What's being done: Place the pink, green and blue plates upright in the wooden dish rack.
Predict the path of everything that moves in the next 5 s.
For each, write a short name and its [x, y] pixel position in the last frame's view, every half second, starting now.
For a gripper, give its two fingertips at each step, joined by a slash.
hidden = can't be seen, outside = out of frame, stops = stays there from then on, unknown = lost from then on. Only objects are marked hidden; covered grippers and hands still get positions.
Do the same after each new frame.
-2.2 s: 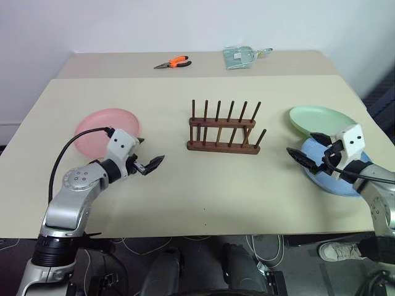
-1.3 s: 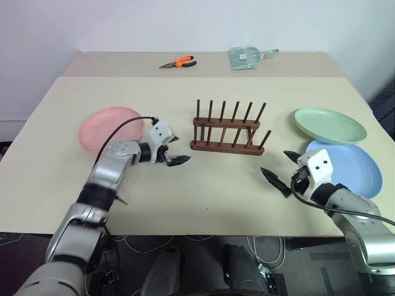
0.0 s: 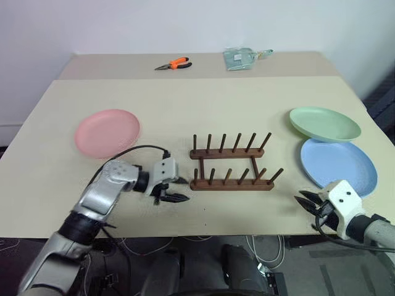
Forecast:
pink plate: [108, 133] [108, 133] [108, 133] [109, 132] [120, 122] [169, 88] [218, 58] [234, 53] [254, 69] [269, 84] [264, 97]
wooden dish rack: [232, 166] [236, 159] [229, 132] [227, 126] stops
left gripper: [188, 183]/[189, 199] [201, 191]/[205, 197] [188, 155]/[195, 162] [128, 140]/[135, 146] [101, 134]/[100, 138] [143, 97]/[142, 100] [175, 44]/[171, 48] [155, 40]/[138, 54] [181, 105]/[179, 123] [201, 159]/[211, 181] [203, 161]/[213, 183]
right gripper: [294, 196]/[299, 191] [261, 190]/[266, 187] [250, 162]/[261, 154] [235, 163]/[253, 143] [226, 163]/[243, 139] [220, 133]/[231, 118] [215, 96]/[217, 94] [231, 97]/[231, 93] [251, 96]/[253, 93] [267, 95]/[270, 94] [296, 125]/[312, 111]

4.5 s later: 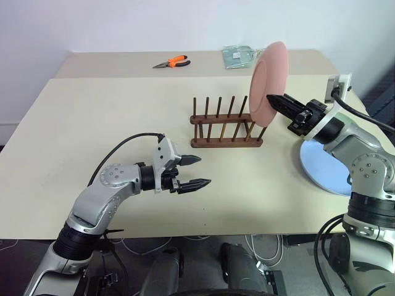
pink plate: [269, 84] [264, 97] [263, 105] [264, 105] [264, 105] [264, 105] [279, 107] stops
green plate: [325, 124] [325, 124] [328, 118] [327, 75] [297, 41] [244, 77] [242, 94] [239, 105] stops
blue plate: [339, 166] [339, 166] [339, 166] [339, 166] [339, 166] [339, 166] [341, 167] [343, 168] [346, 163] [337, 73] [253, 38]
left gripper: [201, 159]/[211, 181] [203, 161]/[213, 183] [203, 164]/[213, 186] [198, 163]/[208, 184] [188, 157]/[199, 176] [178, 154]/[190, 171] [180, 154]/[192, 172] [197, 158]/[208, 179] [217, 163]/[225, 187] [189, 150]/[200, 169] [160, 143]/[175, 158]
right gripper: [267, 95]/[270, 94] [296, 125]/[312, 111] [317, 138]/[331, 124] [321, 91]/[324, 89] [299, 46]/[303, 45] [243, 81]/[247, 80] [259, 84]/[273, 76] [288, 120]/[314, 103] [306, 175]/[319, 164] [323, 67]/[328, 64] [250, 17]/[254, 17]

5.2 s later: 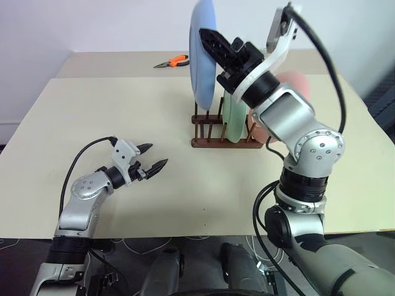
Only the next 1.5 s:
blue plate: [203, 52] [205, 88] [204, 104] [204, 104]
left gripper: [153, 144]/[168, 159] [156, 143]/[171, 158] [168, 146]/[182, 162] [196, 149]/[208, 170]
right gripper: [199, 29]/[203, 28] [203, 53]/[210, 51] [226, 45]/[244, 37] [318, 102]/[331, 100]

